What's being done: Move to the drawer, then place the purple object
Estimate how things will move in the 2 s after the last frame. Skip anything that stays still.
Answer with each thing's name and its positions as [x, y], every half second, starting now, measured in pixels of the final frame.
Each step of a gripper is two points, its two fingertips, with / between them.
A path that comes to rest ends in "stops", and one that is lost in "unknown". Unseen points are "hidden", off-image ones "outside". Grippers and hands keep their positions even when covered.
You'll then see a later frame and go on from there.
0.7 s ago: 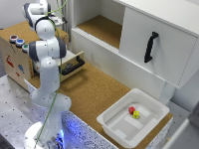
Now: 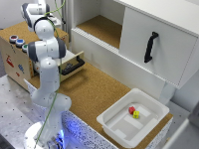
purple block: hidden hidden [55, 43] [57, 47] [60, 54]
gripper: [45, 34]/[41, 35] [45, 31]/[41, 32] [51, 34]/[48, 35] [63, 46]/[59, 47] [64, 51]/[60, 52]

